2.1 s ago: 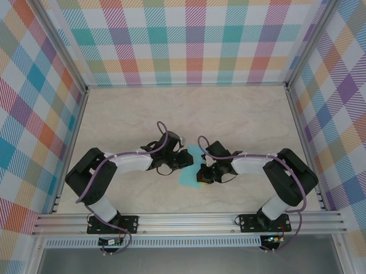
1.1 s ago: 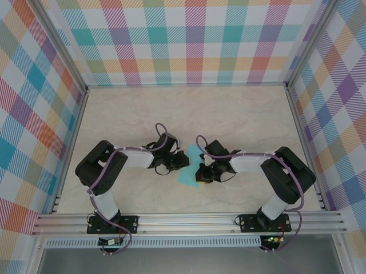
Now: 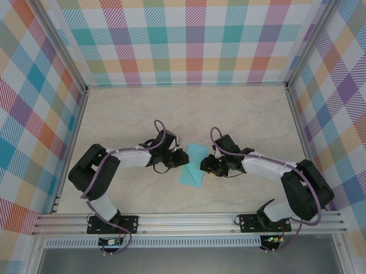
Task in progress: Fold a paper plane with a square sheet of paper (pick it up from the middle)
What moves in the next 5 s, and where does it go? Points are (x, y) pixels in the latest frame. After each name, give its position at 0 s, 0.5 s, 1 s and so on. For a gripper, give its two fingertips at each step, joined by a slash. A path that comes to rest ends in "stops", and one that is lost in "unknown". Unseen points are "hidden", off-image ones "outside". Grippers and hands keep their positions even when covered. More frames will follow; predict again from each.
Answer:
light blue folded paper: (194, 165) (194, 165) (194, 165) (193, 166) (193, 165) (195, 164) (196, 162) (201, 155) (213, 153) (213, 157) (201, 162)
robot's left gripper: (187, 163)/(189, 162) (187, 164)/(189, 164) (187, 165)/(189, 164) (187, 165)/(189, 164) (181, 157)/(184, 156) (172, 161)/(176, 159) (171, 162)/(174, 161) (169, 165)/(173, 163) (152, 165)/(159, 162) (136, 171)/(144, 165) (134, 175)/(142, 169)
robot's right gripper: (201, 169)/(207, 171) (199, 171)/(205, 174) (198, 170)/(202, 172) (197, 170)/(201, 172) (196, 169)/(198, 170) (197, 169)/(198, 169) (200, 168)/(201, 168) (200, 162)/(201, 163) (219, 152)/(220, 152) (200, 163)/(203, 162) (184, 168)/(192, 167)

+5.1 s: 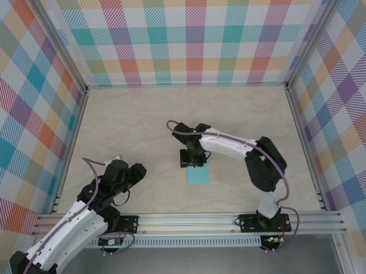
robot's left gripper: (134, 175)/(143, 169) (149, 171)/(157, 166) (185, 154)/(188, 153) (192, 155)/(195, 154) (190, 157)/(193, 156) stops
robot's right gripper: (186, 166)/(194, 166) (206, 167)/(214, 170) (207, 170)/(213, 174) (205, 171)/(211, 175) (204, 174)/(211, 178) (204, 176)/(210, 180) (201, 173)/(208, 178) (193, 178)/(201, 183) (191, 179)/(198, 185) (192, 175)/(199, 181) (199, 166)/(206, 173)

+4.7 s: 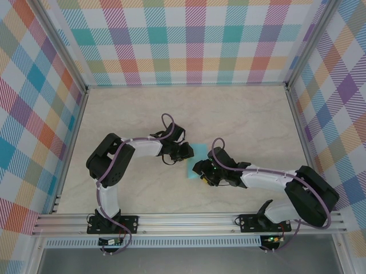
robot's left gripper: (190, 157)/(193, 157) (190, 157)/(192, 157) (190, 158)/(193, 157) (186, 155)/(192, 153) (185, 167)/(194, 168) (182, 172)/(193, 176) (190, 179)/(199, 189) (192, 179)/(201, 191) (195, 182)/(195, 182) (191, 177)/(193, 179) (191, 178)/(199, 187)
robot's right gripper: (194, 170)/(201, 177) (201, 166)/(209, 173) (200, 163)/(207, 168) (200, 164)/(203, 167) stops

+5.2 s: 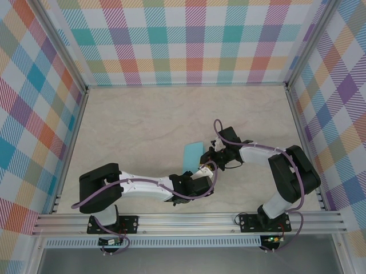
robot's left gripper: (192, 176)/(197, 182) (195, 176)/(195, 176) (196, 176)/(196, 176) (194, 175)/(194, 175) (194, 175)/(194, 175) (192, 172)/(192, 172) (190, 171)/(190, 171) stops
robot's right gripper: (199, 165)/(201, 166) (200, 165)/(202, 167) (208, 161)/(213, 163) (202, 157)/(204, 158) stops

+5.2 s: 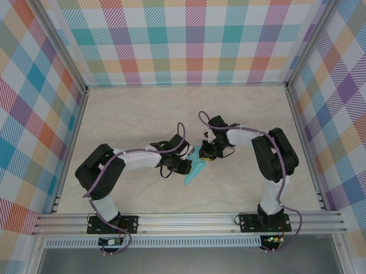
robot's right gripper: (201, 158)/(202, 159) (200, 158)/(202, 159) (201, 156)/(204, 157) (212, 163)/(212, 163) (208, 166)/(208, 166) (203, 150)/(203, 150) stops

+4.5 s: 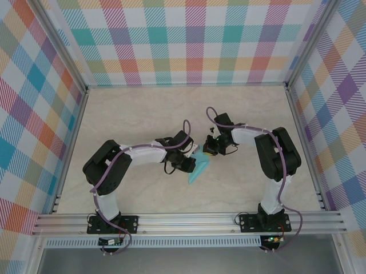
robot's right gripper: (203, 153)/(204, 153) (203, 153)/(203, 153) (203, 153)/(203, 153) (203, 153)/(203, 153) (203, 153)/(203, 153) (208, 146)/(208, 146) (197, 179)/(197, 179) (189, 178)/(189, 178) (189, 180)/(189, 180) (191, 182)/(191, 182) (192, 183)/(192, 183)

